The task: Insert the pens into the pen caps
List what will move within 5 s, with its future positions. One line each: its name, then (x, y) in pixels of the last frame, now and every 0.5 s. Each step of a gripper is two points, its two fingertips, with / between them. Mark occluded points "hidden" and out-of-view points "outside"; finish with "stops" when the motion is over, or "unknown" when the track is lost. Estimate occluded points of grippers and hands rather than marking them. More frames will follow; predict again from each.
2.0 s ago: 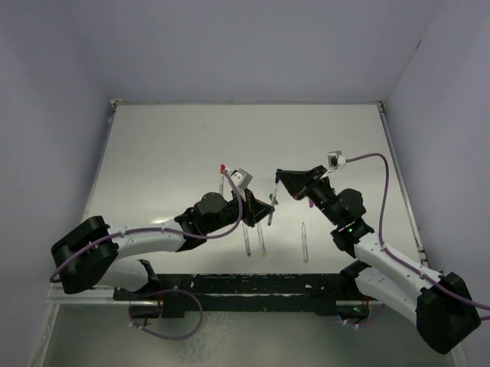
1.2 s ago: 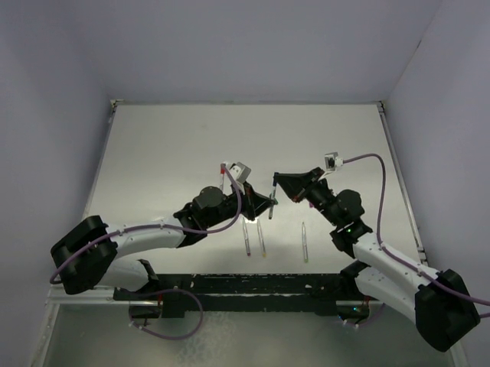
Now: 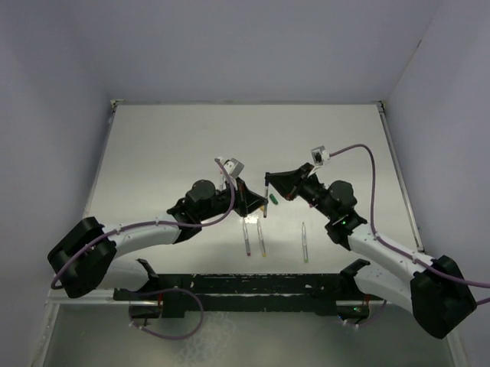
white pen with blue tip: (266, 198) (261, 190) (253, 167) (242, 168) (234, 183) (235, 183) (235, 182) (235, 182) hidden (235, 182) (235, 182)
blue pen cap: (266, 179) (257, 173) (246, 150) (242, 144) hidden hidden hidden hidden hidden (238, 167) (238, 167)
robot's left gripper: (266, 197)/(266, 197) (262, 196)/(262, 196) (254, 169)/(254, 169) (243, 158)/(243, 158) (235, 184)/(235, 184) (235, 185)/(235, 185) (234, 183)/(239, 183) (235, 172)/(242, 173) (240, 203)/(248, 206) (244, 227)/(255, 231) (244, 234)/(255, 238)
robot's right gripper: (265, 178)/(266, 177) (259, 181)/(260, 180) (256, 200)/(256, 200) (276, 190)/(284, 189) (286, 192)/(304, 193) (285, 195)/(305, 196) (285, 194)/(304, 195) (282, 192)/(307, 194) (289, 190)/(316, 193) (294, 191)/(320, 194) (294, 193)/(320, 196)

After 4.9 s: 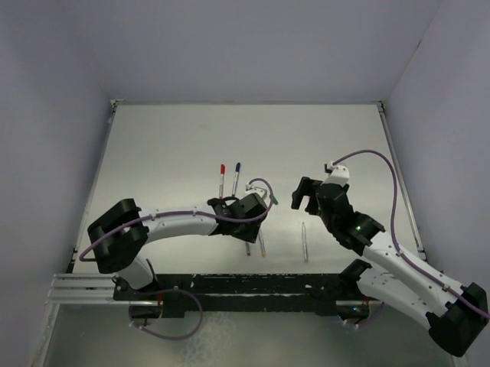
white pen with magenta tip: (246, 236) (244, 236) (240, 236) (236, 236) (234, 235) (235, 235) (234, 231) (238, 214) (245, 211) (250, 209) (250, 209)
robot's left gripper: (245, 234)/(255, 238) (241, 235)/(252, 239) (236, 235)/(242, 237) (234, 238)/(235, 239) (230, 235)/(236, 238) (235, 236)/(235, 236) (231, 234)/(231, 234) (239, 215)/(239, 215) (247, 212)/(247, 212) (251, 211)/(251, 211) (251, 211)/(251, 211)
robot's right gripper: (294, 193)/(320, 196) (292, 192)/(318, 196) (294, 190)/(319, 194) (293, 191)/(319, 195) (295, 191)/(321, 196) (297, 191)/(323, 196) (309, 191)/(327, 195) (305, 200)/(319, 201) (305, 198)/(318, 199) stops

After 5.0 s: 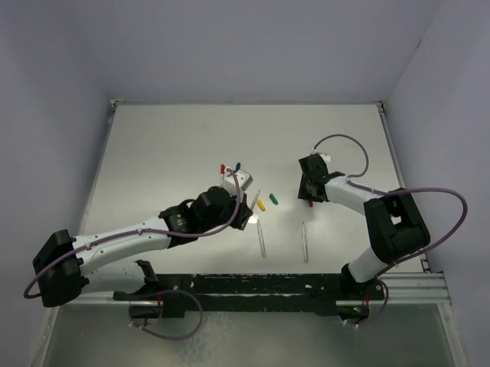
white pen with magenta tip: (250, 209) (250, 207) (249, 206) (248, 206) (248, 206) (249, 207) (257, 211) (270, 206) (274, 199) (274, 194) (274, 192)
magenta pen cap: (310, 202) (310, 202) (309, 202) (307, 201) (307, 200) (306, 199) (297, 174) (290, 167) (282, 163) (279, 164) (278, 167)
robot's left gripper: (251, 211)/(251, 211) (250, 210)/(250, 210) (249, 209)/(249, 209) (249, 208)/(249, 208) (249, 208)/(249, 208) (249, 209)/(249, 209) (257, 212)/(257, 212) (271, 208)/(271, 208) (275, 201)/(275, 201) (274, 196)/(274, 196) (275, 195)/(275, 195)
robot's right gripper: (303, 196)/(311, 198) (304, 200)/(313, 202) (305, 202)/(312, 203) (305, 201)/(312, 202) (306, 199)/(310, 200) (306, 198)/(306, 198) (297, 172)/(297, 172) (289, 166)/(289, 166) (282, 160)/(282, 160) (279, 162)/(279, 162) (278, 165)/(278, 165)

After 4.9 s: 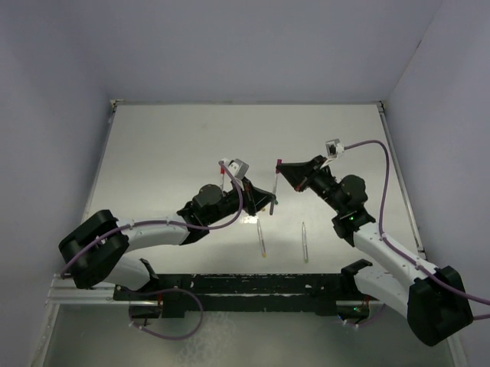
white pen with magenta tip: (274, 192) (274, 190) (272, 188) (268, 185) (262, 179) (246, 175) (219, 168) (206, 183) (208, 182) (208, 182) hidden
magenta pen cap: (279, 166) (277, 169) (274, 168) (269, 166) (264, 160) (247, 156) (218, 150) hidden hidden hidden hidden
robot's left gripper: (275, 195)/(275, 195) (275, 192)/(275, 192) (273, 189)/(273, 189) (268, 182)/(268, 182) (264, 184)/(264, 184) (248, 171)/(248, 171) (219, 168)/(219, 168) (207, 183)/(207, 183) (207, 181)/(211, 181) (205, 179)/(212, 178) (223, 187)/(231, 188)
robot's right gripper: (278, 165)/(278, 165) (277, 168)/(277, 168) (275, 171)/(275, 171) (267, 167)/(267, 167) (264, 169)/(265, 169) (270, 168)/(287, 167) (295, 172)/(315, 176) (295, 179)/(315, 183) (296, 184)/(318, 189) (297, 184)/(320, 190) (303, 185)/(326, 191)

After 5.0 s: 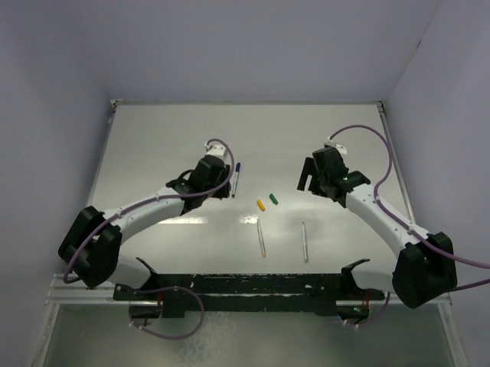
white pen with yellow tip: (261, 237) (261, 237) (261, 237) (260, 237) (254, 238) (248, 238) (245, 238) (245, 238) (246, 238) (246, 239) (246, 245)
robot's left gripper: (222, 186)/(230, 187) (244, 223)/(255, 227) (254, 227)/(268, 233) (253, 232)/(267, 238) (244, 235)/(255, 240) (240, 240)/(247, 242) (239, 243)/(242, 244) (240, 245)/(241, 245) (241, 245)/(241, 245) stops
robot's right gripper: (303, 185)/(326, 190) (302, 187)/(326, 193) (298, 188)/(321, 194) (297, 189)/(320, 194) (295, 189)/(318, 194) (294, 188)/(317, 193) (293, 187)/(315, 191) (290, 189)/(311, 193) (288, 188)/(306, 190) (278, 189)/(293, 188) (267, 193)/(275, 191)

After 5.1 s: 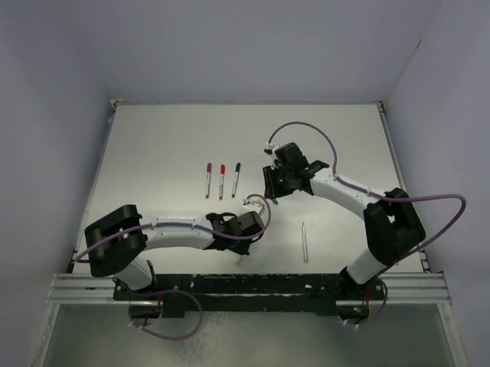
white pen with yellow tip: (246, 247) (229, 252) (221, 239) (221, 233) (221, 228) (230, 216) (250, 202) (261, 197) (263, 194) stops
yellow pen cap: (261, 205) (261, 205) (261, 205) (261, 205) (261, 204) (263, 198) (266, 168) stops
robot's left gripper: (243, 252)/(243, 252) (227, 255)/(227, 255) (221, 239)/(221, 239) (223, 233)/(223, 233) (221, 230)/(221, 230) (232, 216)/(232, 216) (253, 203)/(253, 203) (262, 199)/(262, 199) stops
robot's right gripper: (265, 196)/(272, 194) (257, 202)/(265, 198) (257, 204)/(264, 200) (258, 205)/(264, 202) (259, 205)/(259, 205) (261, 196)/(261, 196) (266, 170)/(266, 169) (269, 162)/(269, 162) (268, 165)/(268, 165) stops

